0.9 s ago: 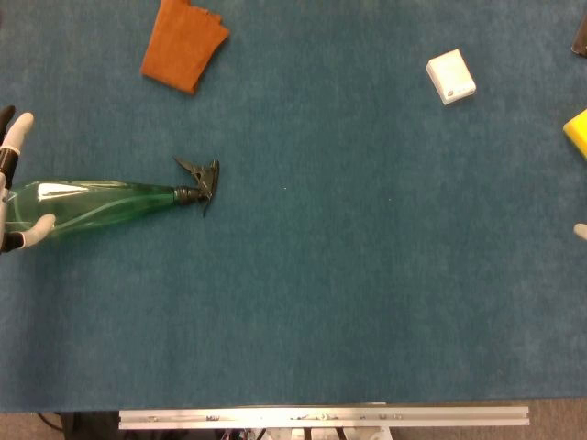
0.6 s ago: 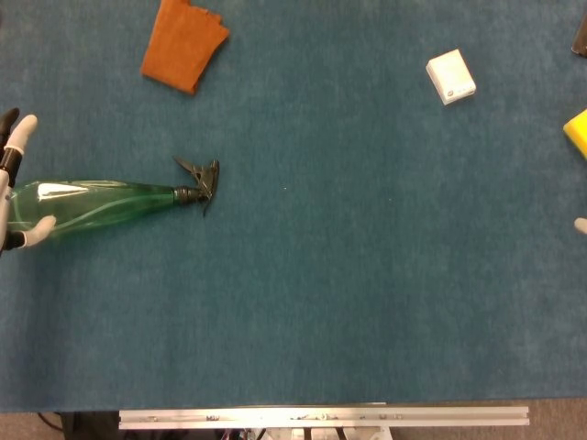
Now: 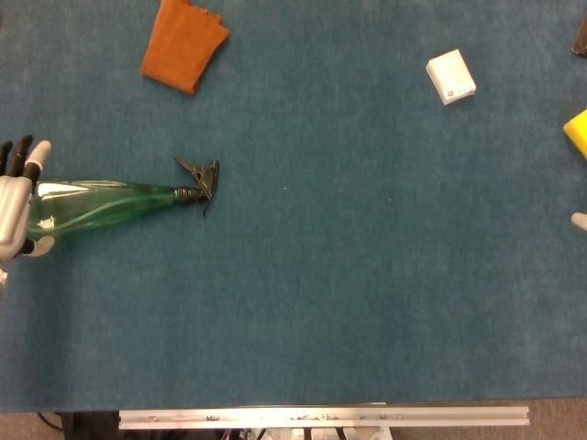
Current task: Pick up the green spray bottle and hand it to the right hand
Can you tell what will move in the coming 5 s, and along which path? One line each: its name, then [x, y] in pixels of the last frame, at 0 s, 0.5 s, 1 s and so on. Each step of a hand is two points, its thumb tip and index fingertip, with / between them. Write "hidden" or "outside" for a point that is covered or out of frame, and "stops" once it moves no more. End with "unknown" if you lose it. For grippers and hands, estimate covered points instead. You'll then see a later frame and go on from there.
green spray bottle: [103, 203] [103, 203] [107, 201] [121, 186] [160, 168] [202, 173] [237, 188] [259, 191] [265, 189] [264, 184] [264, 180]
left robot hand: [50, 238]/[47, 144] [66, 244]/[64, 154] [77, 246]/[76, 167] [95, 234]/[89, 162] [142, 228]/[130, 151] [191, 242]/[179, 159] [224, 256]/[215, 173] [246, 259]/[237, 177] [255, 258]/[244, 177] [257, 255]/[242, 173] [259, 250]/[240, 170]
right robot hand: [573, 218]/[585, 95] [576, 217]/[585, 95] [576, 217]/[585, 94] [567, 216]/[584, 94] [516, 219]/[533, 98] [441, 220]/[452, 101] [376, 215]/[384, 102] [321, 206]/[330, 96] [286, 193]/[304, 81] [271, 164]/[291, 67] [270, 153]/[281, 69]

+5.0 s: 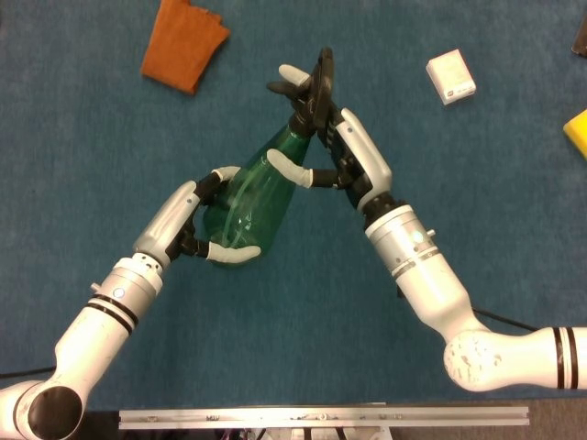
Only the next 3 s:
green spray bottle: [264, 180] [264, 178] [265, 177] [266, 174] [267, 167] [288, 165] [318, 168]
left robot hand: [259, 250]/[240, 170] [259, 250]/[240, 169] [260, 248]/[240, 167] [260, 246]/[241, 163] [256, 237]/[239, 146] [246, 226]/[228, 130] [234, 218]/[215, 120]
right robot hand: [270, 153]/[281, 69] [269, 149]/[279, 66] [269, 146]/[280, 63] [271, 144]/[280, 64] [276, 141]/[283, 62] [297, 127]/[285, 77] [324, 109]/[287, 101]

